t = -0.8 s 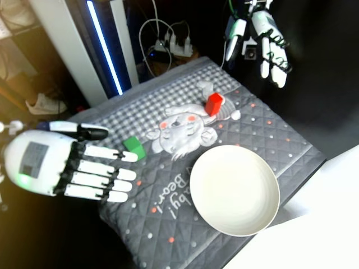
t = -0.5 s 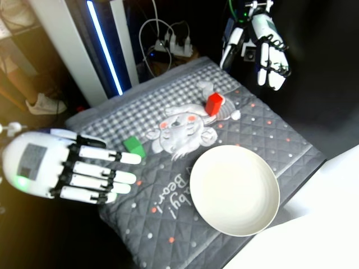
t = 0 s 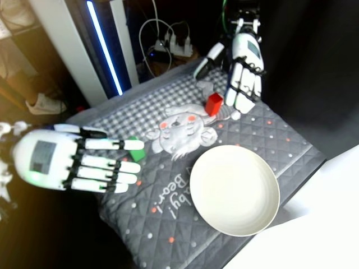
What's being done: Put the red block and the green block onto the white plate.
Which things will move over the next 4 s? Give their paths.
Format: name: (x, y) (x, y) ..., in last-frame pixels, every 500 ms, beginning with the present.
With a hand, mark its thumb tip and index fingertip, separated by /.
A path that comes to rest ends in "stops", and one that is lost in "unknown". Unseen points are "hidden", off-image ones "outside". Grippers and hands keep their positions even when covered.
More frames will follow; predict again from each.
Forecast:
red block: (214, 104) (214, 104) (214, 104) (214, 104) (213, 104) (222, 107) (245, 130) (276, 174) (263, 193)
left robot hand: (106, 134)/(143, 145) (116, 134)/(152, 147) (127, 133)/(161, 149) (125, 140)/(157, 151) (123, 144)/(153, 150) (144, 136)/(174, 142) (184, 141)/(210, 146) (233, 166)/(253, 170) (241, 178)/(261, 180)
right robot hand: (196, 78)/(229, 105) (198, 84)/(231, 113) (201, 90)/(232, 122) (203, 94)/(219, 118) (205, 97)/(212, 111) (215, 98)/(219, 109) (237, 118)/(244, 128) (267, 161)/(279, 170) (264, 177)/(266, 186)

